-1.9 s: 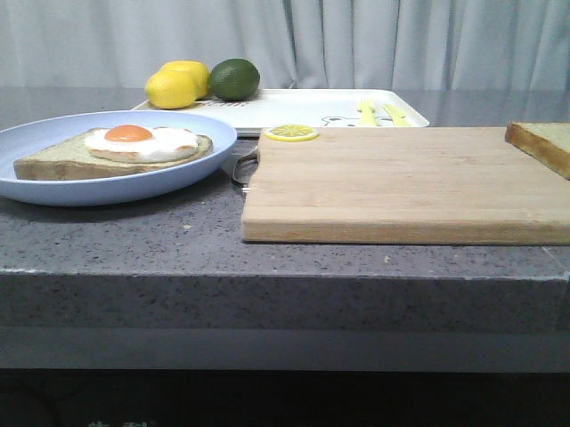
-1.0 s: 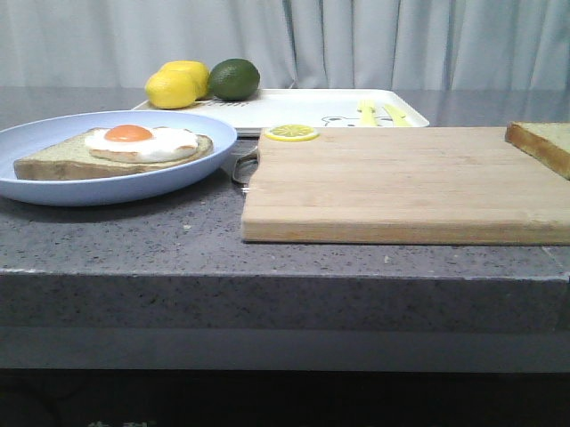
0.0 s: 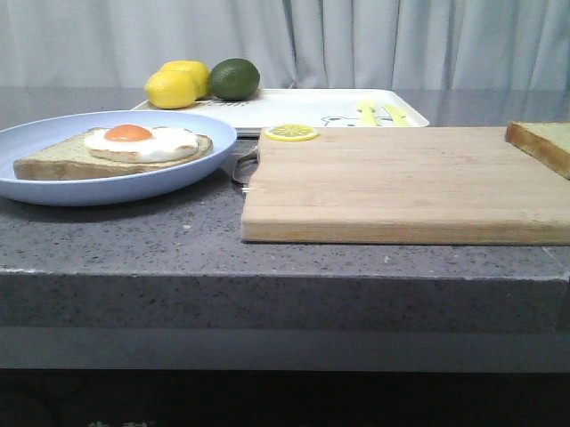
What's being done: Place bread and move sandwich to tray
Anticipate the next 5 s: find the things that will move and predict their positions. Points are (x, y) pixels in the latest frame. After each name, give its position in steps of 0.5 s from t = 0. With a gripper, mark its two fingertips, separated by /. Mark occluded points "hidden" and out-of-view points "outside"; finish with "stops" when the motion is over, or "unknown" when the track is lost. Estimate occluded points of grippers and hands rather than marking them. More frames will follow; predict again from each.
plain bread slice: (552, 145) (552, 145) (552, 145) (552, 145) (552, 145) (552, 145) (552, 144) (549, 137) (540, 91) hidden hidden

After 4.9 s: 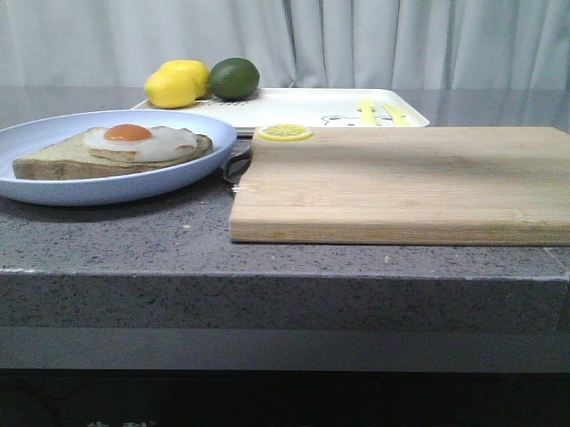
plain bread slice: hidden (96, 106) (97, 110) (99, 118) (93, 126) stops
robot's right gripper: outside (160, 34)/(167, 44) (185, 93)/(191, 102) (184, 96)/(190, 105) (170, 85)/(192, 116) (209, 21)/(234, 62) outside outside outside outside outside

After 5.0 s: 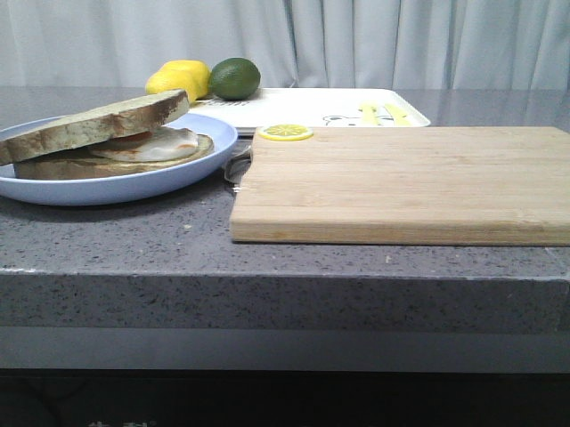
plain bread slice: (93, 127) (93, 127) (93, 127) (93, 127) (89, 109) (85, 91) (112, 69) (186, 42) (233, 50) (251, 72) (259, 77)
light blue plate: (105, 160) (105, 160) (105, 160) (105, 160) (101, 144) (97, 127) (123, 104) (197, 71) (243, 74) (259, 92) (262, 99)
toast with fried egg: (116, 155) (116, 155) (116, 155) (116, 155) (110, 141) (104, 128) (130, 105) (204, 70) (250, 73) (265, 94) (270, 99)
robot's left gripper: outside outside outside outside/(19, 147) outside/(38, 170) outside/(1, 146) (9, 64)/(12, 62) (139, 36)/(141, 34) (188, 89)/(190, 88) (200, 93)/(202, 91) (197, 104)/(217, 87)

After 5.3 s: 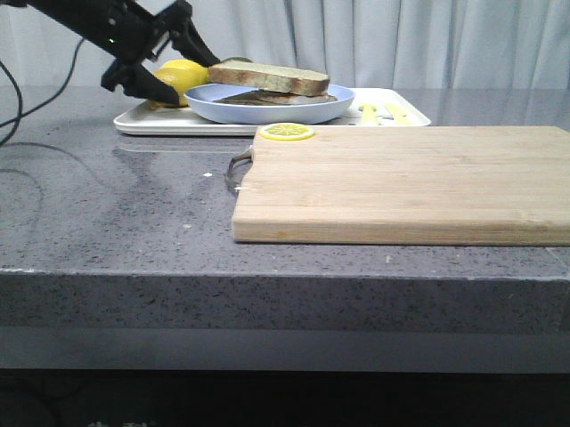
robot's left gripper: (191, 101)/(221, 75) (179, 30)/(187, 20) outside outside outside outside outside outside outside outside outside

